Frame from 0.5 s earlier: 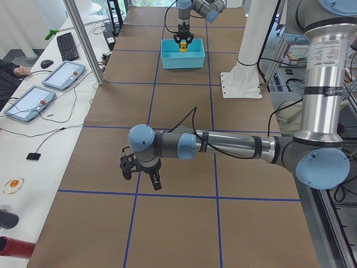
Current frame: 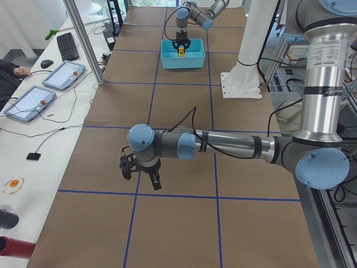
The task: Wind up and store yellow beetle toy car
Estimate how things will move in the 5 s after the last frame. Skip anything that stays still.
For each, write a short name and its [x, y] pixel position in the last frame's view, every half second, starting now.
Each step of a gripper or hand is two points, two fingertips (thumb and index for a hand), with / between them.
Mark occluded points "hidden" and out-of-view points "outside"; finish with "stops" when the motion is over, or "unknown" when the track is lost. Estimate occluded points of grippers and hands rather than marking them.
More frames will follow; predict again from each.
human hand: [28, 69]/[31, 73] [27, 69]/[30, 72] [26, 69]/[29, 72] [23, 69]/[25, 72] [14, 70]/[17, 73] [6, 70]/[8, 74] [7, 71]/[9, 75] [13, 73]/[16, 76] [19, 74]/[22, 77] [24, 75]/[27, 78] [27, 75]/[30, 79]
robot's right gripper: [183, 53]/[178, 53] [183, 55]/[177, 55] [186, 51]/[175, 51] [182, 31]/[172, 30] [176, 14]/[170, 11] [178, 5]/[177, 1] [174, 2]/outside stops

